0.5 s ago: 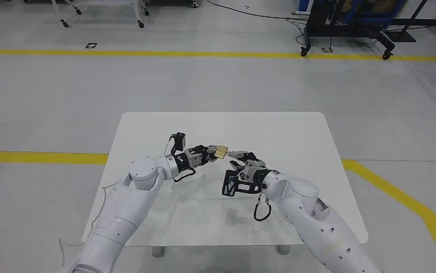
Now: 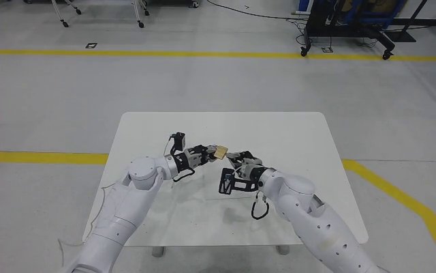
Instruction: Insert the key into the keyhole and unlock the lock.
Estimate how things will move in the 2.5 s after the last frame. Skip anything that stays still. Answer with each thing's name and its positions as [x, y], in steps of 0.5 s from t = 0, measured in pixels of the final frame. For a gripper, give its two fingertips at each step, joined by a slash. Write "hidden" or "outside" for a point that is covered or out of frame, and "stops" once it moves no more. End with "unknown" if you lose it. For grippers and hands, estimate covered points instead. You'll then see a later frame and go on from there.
brass padlock: [219, 152] [218, 151] [218, 153] [221, 165] [225, 177] [227, 182]
small key: [228, 154] [228, 155] [228, 158] [228, 171] [229, 185] [230, 191]
robot's left gripper: [218, 148]/[218, 148] [217, 148]/[218, 147] [216, 145]/[216, 144] [214, 144]/[214, 144] [222, 171]/[222, 171] [222, 176]/[232, 173]
robot's right gripper: [229, 157]/[230, 154] [226, 155]/[226, 154] [227, 158]/[227, 157] [228, 168]/[234, 151] [264, 178]/[290, 136] [264, 178]/[290, 136]

